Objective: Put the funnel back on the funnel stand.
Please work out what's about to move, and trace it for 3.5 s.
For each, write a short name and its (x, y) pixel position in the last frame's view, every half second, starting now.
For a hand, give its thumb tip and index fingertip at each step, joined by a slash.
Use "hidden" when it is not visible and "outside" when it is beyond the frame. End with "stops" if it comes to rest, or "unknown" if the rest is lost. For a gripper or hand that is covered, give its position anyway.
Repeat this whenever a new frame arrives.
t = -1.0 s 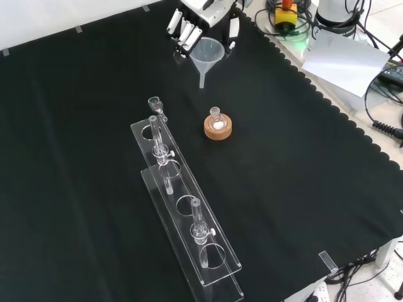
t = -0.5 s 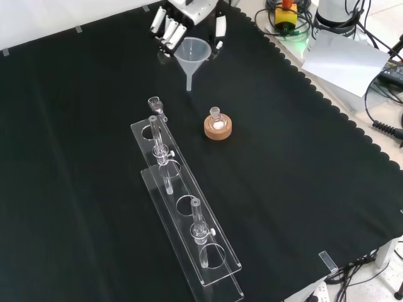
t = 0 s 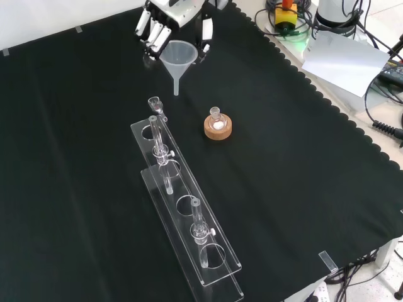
translucent plastic funnel: (178, 60) (166, 74) (154, 89) (148, 99) (148, 105) (147, 113) (147, 123) (147, 123)
white five-fingered robot hand: (198, 60)/(150, 64) (187, 74)/(138, 81) (176, 88)/(126, 98) (171, 98)/(120, 109) (170, 104)/(120, 117) (171, 108)/(117, 120) (174, 109)/(110, 121) (185, 95)/(123, 102)

